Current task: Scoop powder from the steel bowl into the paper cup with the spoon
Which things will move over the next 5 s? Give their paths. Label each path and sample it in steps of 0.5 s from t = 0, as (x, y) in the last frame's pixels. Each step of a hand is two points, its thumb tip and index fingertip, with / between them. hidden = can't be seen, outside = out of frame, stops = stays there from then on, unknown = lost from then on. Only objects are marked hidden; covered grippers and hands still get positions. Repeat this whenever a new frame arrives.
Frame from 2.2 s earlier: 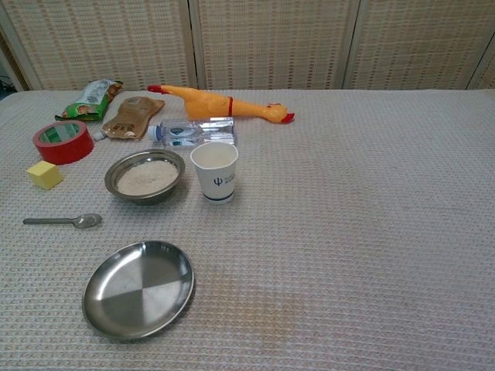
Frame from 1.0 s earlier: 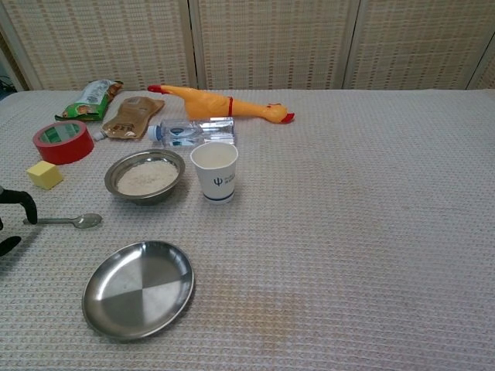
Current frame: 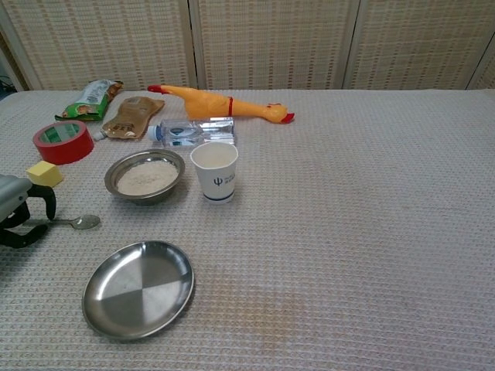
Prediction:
metal spoon: (65, 222) (64, 223) (64, 224) (65, 209) (75, 189) (108, 162) (116, 161) (118, 166) (120, 171) (120, 166) (117, 147)
five-fingered robot hand: (46, 227)/(51, 217) (44, 227)/(47, 219) (43, 229)/(46, 220) (43, 213)/(46, 205) (51, 191)/(55, 182) (83, 158)/(87, 150) (88, 153)/(94, 146) (92, 159)/(99, 152) (95, 167)/(101, 159) (95, 165)/(99, 157) (91, 149)/(93, 142)

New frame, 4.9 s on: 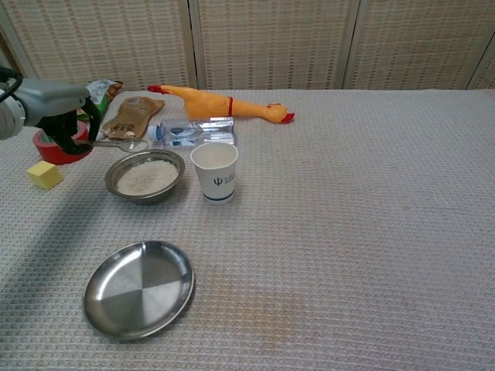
metal spoon: (115, 145) (139, 149) (172, 145) (184, 143) (191, 142) (203, 142) (204, 130) (198, 126) (172, 164) (126, 252) (134, 282)
five-fingered robot hand: (90, 147)/(91, 140) (112, 152)/(115, 146) (144, 146)/(147, 140) (157, 139)/(160, 132) (166, 133)/(170, 124) (178, 129)/(186, 121) (176, 118)/(184, 109) (170, 116)/(176, 107) (144, 157)/(149, 148) (99, 248)/(106, 238) (104, 275)/(132, 249)

